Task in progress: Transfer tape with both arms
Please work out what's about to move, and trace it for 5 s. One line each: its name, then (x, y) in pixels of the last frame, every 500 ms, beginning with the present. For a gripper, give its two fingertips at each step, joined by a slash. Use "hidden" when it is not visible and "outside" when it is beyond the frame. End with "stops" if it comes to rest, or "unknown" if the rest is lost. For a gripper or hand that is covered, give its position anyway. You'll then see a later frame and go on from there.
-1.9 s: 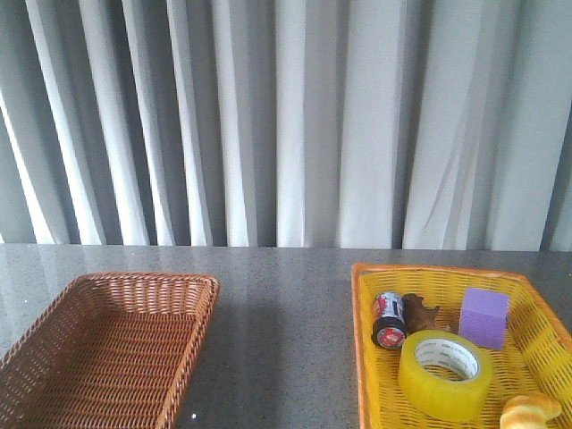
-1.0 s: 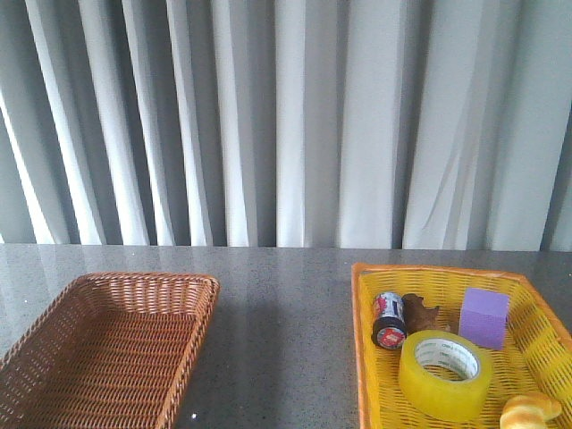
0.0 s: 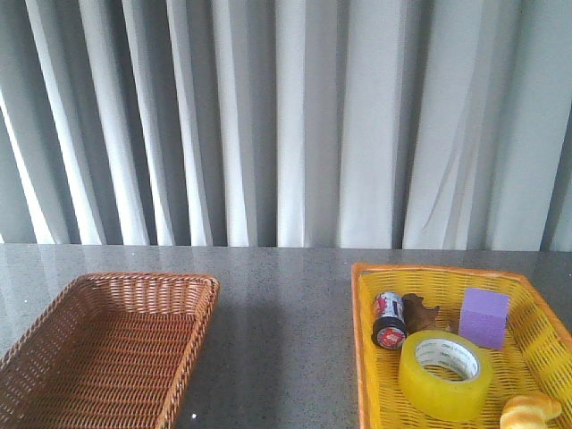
yellow tape roll: (445, 375) (445, 375) (445, 375) (445, 375) (445, 375) (445, 375) (446, 376) (453, 353) (352, 274) (310, 291) (293, 339)
robot's right gripper: outside outside outside outside (484, 280)/(532, 276) (460, 355)/(502, 349) (460, 374)/(490, 370) (471, 354)/(485, 352) (385, 233)/(399, 228) (297, 349)/(306, 341) (284, 366)/(298, 353)

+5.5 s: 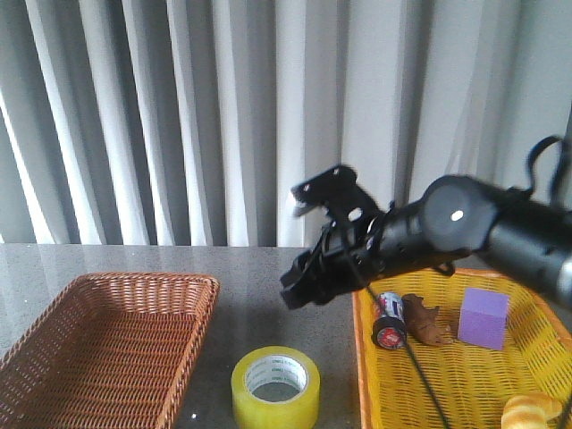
yellow tape roll: (275, 390) (275, 390) (275, 390) (275, 390) (275, 390) (275, 390) (275, 390) (274, 389) (264, 373) (234, 298) (170, 248)
robot's left gripper: outside outside outside (115, 271)/(117, 272) (193, 267)/(218, 294) (238, 304)/(256, 333) (248, 338)/(264, 365) (239, 352)/(258, 374) (249, 361)/(257, 370) (249, 317)/(258, 326) (126, 216)/(138, 222)
robot's right gripper: (292, 278)/(312, 264) (481, 283)/(481, 283) outside outside outside outside outside outside outside outside outside

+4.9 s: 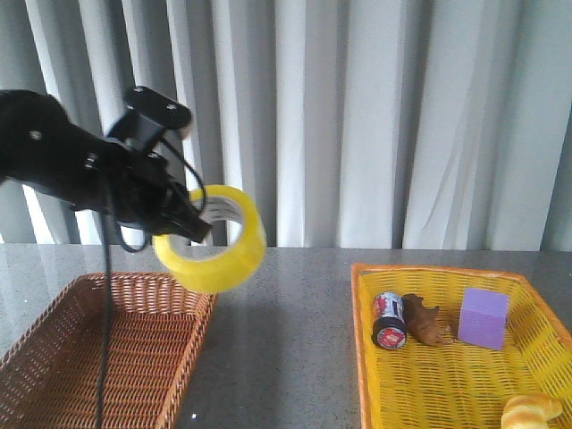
yellow tape roll: (210, 239) (124, 321) (119, 370) (117, 375) stops
robot's left gripper: (170, 211)/(181, 217) (90, 311)/(102, 316) (93, 351)/(103, 356) (83, 332)/(101, 339) (30, 230)/(51, 236) outside outside outside outside outside outside

